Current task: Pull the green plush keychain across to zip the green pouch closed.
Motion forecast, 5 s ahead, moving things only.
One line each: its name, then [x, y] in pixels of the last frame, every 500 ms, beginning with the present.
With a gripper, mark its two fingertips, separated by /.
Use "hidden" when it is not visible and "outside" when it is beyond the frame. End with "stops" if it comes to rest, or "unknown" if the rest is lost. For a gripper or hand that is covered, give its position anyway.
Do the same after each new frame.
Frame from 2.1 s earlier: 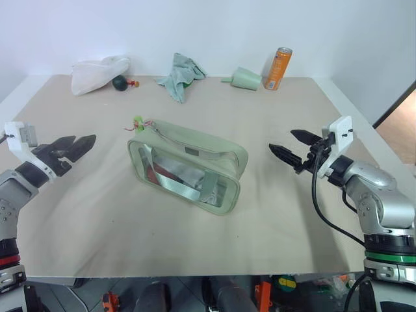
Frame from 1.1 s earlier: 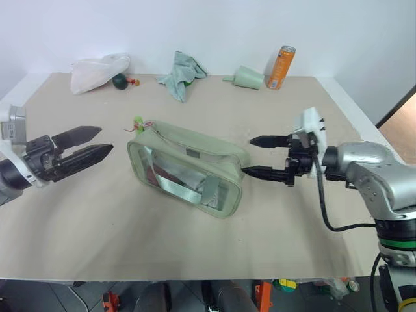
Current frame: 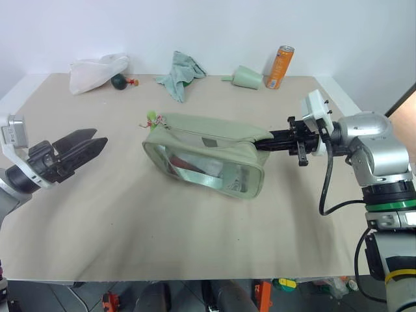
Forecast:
green zippered pouch: [207, 155] [194, 161] [193, 167] [196, 165] [203, 163] [208, 166] [209, 166] [209, 166] [209, 167] [208, 168] [204, 164]
green plush keychain: [152, 120] [136, 125] [132, 141] [138, 139] [152, 126] [158, 127] [159, 127] [159, 127] [159, 127] [158, 128] [153, 127]
left gripper: [98, 129]/[108, 138] [96, 128]/[107, 136] [95, 123]/[105, 131] [95, 118]/[105, 127] [99, 116]/[109, 123] [99, 117]/[109, 124] [100, 120]/[110, 126] [110, 131]/[119, 142] [124, 146]/[132, 165] [125, 144]/[133, 166] [118, 135]/[127, 154]
right gripper: [255, 137]/[252, 144] [245, 138]/[241, 147] [243, 141]/[241, 149] [245, 142]/[244, 149] [245, 141]/[246, 155] [246, 121]/[252, 156] [266, 108]/[264, 146] [246, 144]/[247, 186] [235, 159]/[235, 193] [232, 168]/[231, 186] [230, 165]/[228, 172]

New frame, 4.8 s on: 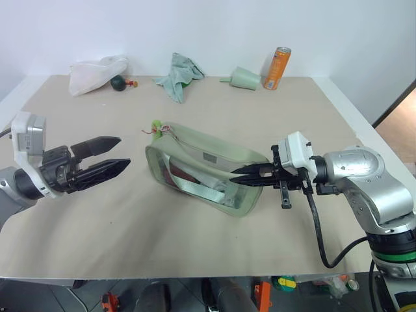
green zippered pouch: [206, 168] [201, 158] [196, 147] [193, 150] [192, 171] stops
green plush keychain: [157, 129] [147, 123] [137, 116] [135, 121] [131, 149] stops
left gripper: [122, 139]/[131, 160] [112, 129]/[121, 145] [102, 119]/[111, 131] [100, 118]/[108, 128] [99, 124]/[108, 133] [106, 129]/[114, 138] [112, 134]/[120, 144] [124, 126]/[130, 144] [110, 137]/[119, 146] [119, 150]/[129, 154] [127, 146]/[129, 147]
right gripper: [231, 172]/[229, 179] [229, 154]/[227, 162] [228, 137]/[226, 144] [225, 136]/[224, 149] [222, 152]/[225, 177] [236, 154]/[238, 184] [250, 155]/[251, 192] [247, 165]/[243, 183] [247, 169]/[242, 178] [246, 168]/[241, 175] [246, 167]/[241, 174]

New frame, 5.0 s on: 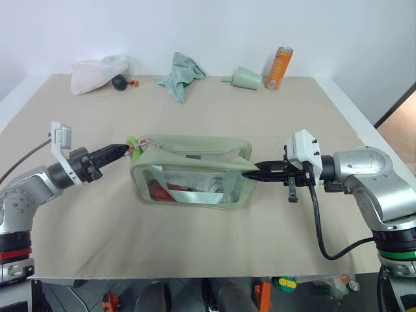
green plush keychain: [134, 148] [133, 149] [133, 149] [132, 148] [139, 144] [162, 140] [175, 139] stops
left gripper: [127, 146]/[129, 147] [125, 125]/[127, 126] [118, 142]/[125, 145] [125, 146]/[129, 151] [133, 140]/[137, 148] [152, 134]/[161, 146] [147, 126]/[156, 138] [124, 161]/[131, 170] [135, 164]/[140, 168] [141, 165]/[145, 167] [144, 164]/[148, 166]
right gripper: [246, 167]/[241, 174] [245, 166]/[240, 174] [245, 166]/[240, 174] [246, 167]/[240, 174] [246, 167]/[240, 174] [245, 166]/[240, 173] [245, 165]/[240, 172] [245, 165]/[240, 172] [246, 165]/[240, 172] [235, 154]/[229, 173] [204, 137]/[201, 168]

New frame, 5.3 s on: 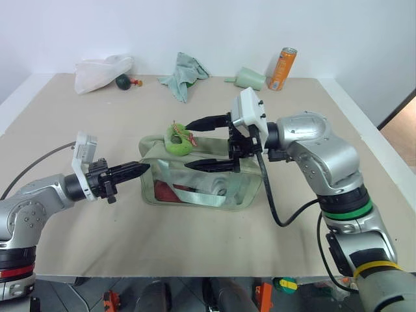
green plush keychain: [179, 140] [179, 140] [178, 138] [178, 138] [177, 138] [177, 138] [176, 134] [176, 131] [175, 132] [174, 135] [170, 137]
right gripper: [185, 127]/[184, 165] [179, 130]/[177, 159] [179, 138]/[175, 155] [178, 137]/[174, 154] [177, 125]/[174, 158] [181, 121]/[180, 153] [183, 127]/[182, 144] [181, 127]/[180, 140] [178, 119]/[176, 144] [173, 121]/[173, 145] [170, 128]/[171, 147]

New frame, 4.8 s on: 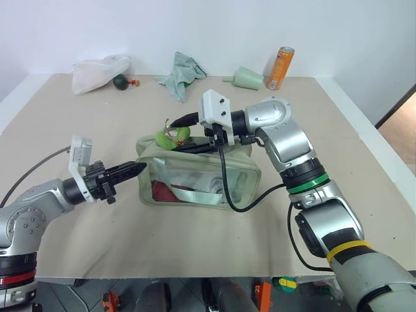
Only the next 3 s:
green plush keychain: [172, 137] [167, 136] [176, 114] [235, 125] [266, 159] hidden [261, 184]
left gripper: [142, 163]/[147, 164] [142, 163]/[146, 164] [142, 162]/[147, 164] [144, 163]/[149, 164] [148, 166]/[153, 168] [146, 164]/[151, 165] [133, 158]/[142, 163]
right gripper: [170, 125]/[172, 150] [171, 133]/[170, 142] [180, 112]/[179, 119] [239, 124]/[238, 130] [270, 160]/[269, 164] [250, 164]/[247, 183] [296, 144]/[285, 165]

